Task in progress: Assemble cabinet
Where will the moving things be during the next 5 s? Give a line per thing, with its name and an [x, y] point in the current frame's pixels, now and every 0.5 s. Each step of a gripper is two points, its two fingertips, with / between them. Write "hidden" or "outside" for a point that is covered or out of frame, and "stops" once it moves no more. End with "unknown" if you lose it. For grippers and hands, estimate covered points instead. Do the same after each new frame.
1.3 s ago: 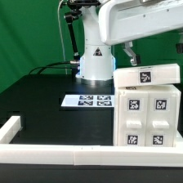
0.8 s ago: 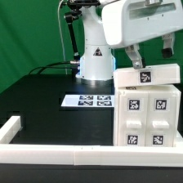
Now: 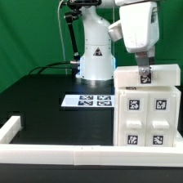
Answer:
gripper: [145, 74]/[149, 66] [144, 76]/[149, 70] [142, 75]/[150, 70] [134, 75]/[157, 71] [133, 75]/[161, 71] [131, 75]/[159, 72] [135, 75]/[157, 72] [139, 75]/[154, 73] [145, 73]/[147, 73] [147, 71]/[147, 72] [147, 61]/[150, 58]

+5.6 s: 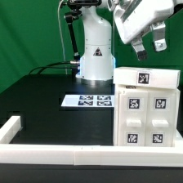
gripper: [144, 58]/[160, 50] [137, 58]/[176, 47] [136, 58]/[178, 48] [139, 61]/[172, 56] [143, 63]/[164, 59] [146, 71]/[158, 67] [142, 82]/[154, 75] [142, 81]/[152, 77] [135, 81]/[157, 77] [134, 80]/[161, 77] [132, 80]/[160, 77]

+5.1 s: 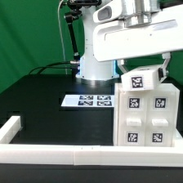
white cabinet top: [144, 77] [145, 75] [146, 75] [147, 77] [149, 77] stops
white cabinet door with handle: [133, 120] [127, 116] [124, 114] [126, 112] [129, 110] stops
white cabinet door with handle: [160, 120] [154, 119] [147, 119] [142, 119] [140, 118] stops
gripper: [132, 80]/[160, 77] [136, 79]/[156, 77] [140, 79]/[152, 78] [147, 79]/[146, 80] [156, 77]/[146, 82] [158, 71]/[147, 75] [161, 65]/[149, 68] [154, 63]/[162, 59] [149, 64]/[175, 55] [147, 62]/outside [145, 65]/outside

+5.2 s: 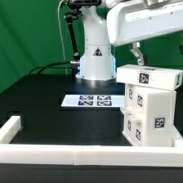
white cabinet top: [149, 77] [149, 77] [149, 77] [149, 77] [151, 77] [154, 78] [156, 78] [152, 78] [152, 77] [153, 77] [156, 77]
white cabinet body: [149, 117] [149, 117] [149, 117] [149, 117] [151, 117] [154, 117] [157, 117] [157, 117] [157, 117] [157, 116] [158, 116]
white cabinet door with handle: [130, 110] [130, 110] [130, 110] [130, 110] [132, 110] [135, 109] [139, 110] [138, 110] [138, 110] [132, 109] [130, 107]
gripper: [147, 63]/[181, 54] [149, 64]/[177, 57] [148, 70]/[164, 64] [143, 80]/[159, 72] [144, 79]/[157, 74] [142, 79]/[165, 74] [141, 79]/[168, 74] [139, 79]/[167, 75] [141, 78]/[164, 75] [143, 77]/[159, 75] [152, 76]/[160, 75]

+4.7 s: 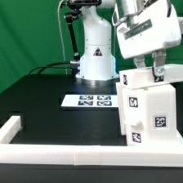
white cabinet top: [153, 76] [158, 77] [159, 77] [157, 78] stops
white cabinet door with handle: [129, 108] [132, 105] [132, 105] [130, 107] stops
gripper: [145, 77]/[158, 75] [160, 75]/[162, 76] [166, 74]/[159, 77] [169, 63]/[161, 65] [169, 56]/[164, 56] [147, 55]/[173, 48] [140, 58]/[175, 48] [139, 59]/[175, 51] [143, 62]/[167, 54] [147, 67]/[161, 59] [147, 76]/[162, 67]

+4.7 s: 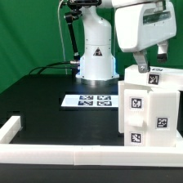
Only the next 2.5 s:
white cabinet top: [157, 78] [157, 78] [158, 78] [158, 78] [154, 79] [153, 79]
white cabinet door with handle: [136, 120] [135, 120] [134, 121] [133, 121] [131, 124] [129, 124]
gripper: [146, 71]/[161, 63] [147, 77]/[162, 68] [147, 77]/[159, 71] [143, 76]/[166, 71] [140, 76]/[168, 72] [137, 76]/[165, 73]

